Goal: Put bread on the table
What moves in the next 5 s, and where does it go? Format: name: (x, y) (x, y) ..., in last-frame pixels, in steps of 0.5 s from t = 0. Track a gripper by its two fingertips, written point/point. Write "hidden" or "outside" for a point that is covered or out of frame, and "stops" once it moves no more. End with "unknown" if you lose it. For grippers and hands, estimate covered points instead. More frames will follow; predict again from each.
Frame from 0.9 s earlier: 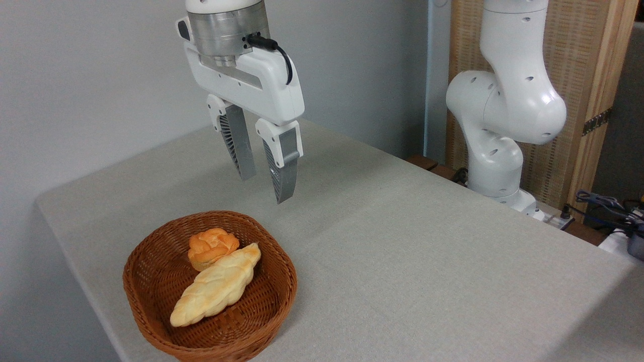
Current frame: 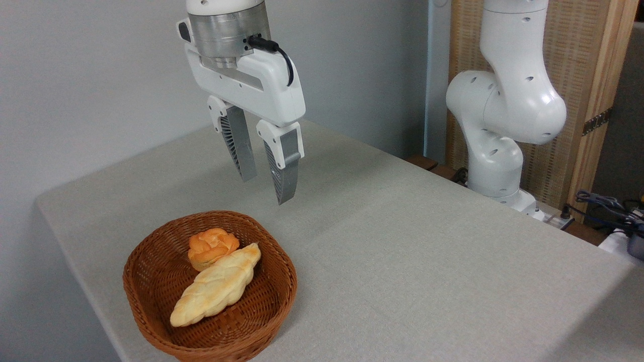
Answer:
round orange bread roll: (213, 249) (213, 249) (213, 249) (213, 249) (213, 249) (213, 249) (213, 249) (213, 249) (212, 249) (211, 249) (222, 227)
robot gripper: (249, 180)/(283, 203) (235, 181)/(271, 205) (221, 182)/(258, 207) (198, 190)/(236, 215) (183, 211)/(225, 232) (188, 230)/(229, 247) (190, 237)/(230, 253) (190, 240)/(230, 256) (192, 241)/(227, 256) (193, 241)/(224, 255) (206, 215)/(234, 230)

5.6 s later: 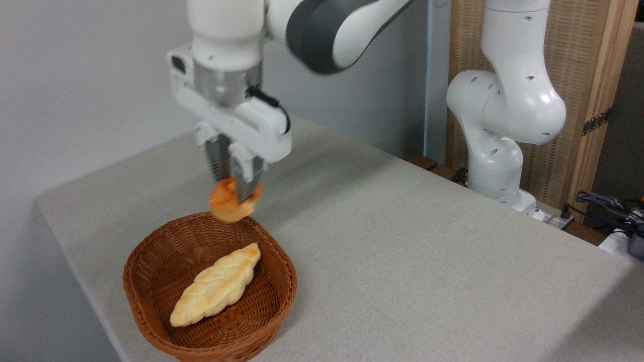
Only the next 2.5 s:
round orange bread roll: (235, 199) (265, 204) (294, 208) (305, 210) stops
robot gripper: (222, 184)/(245, 200) (252, 186)/(270, 203) (282, 188)/(296, 205) (264, 178)/(287, 197) (247, 167)/(276, 188) (237, 163)/(271, 184)

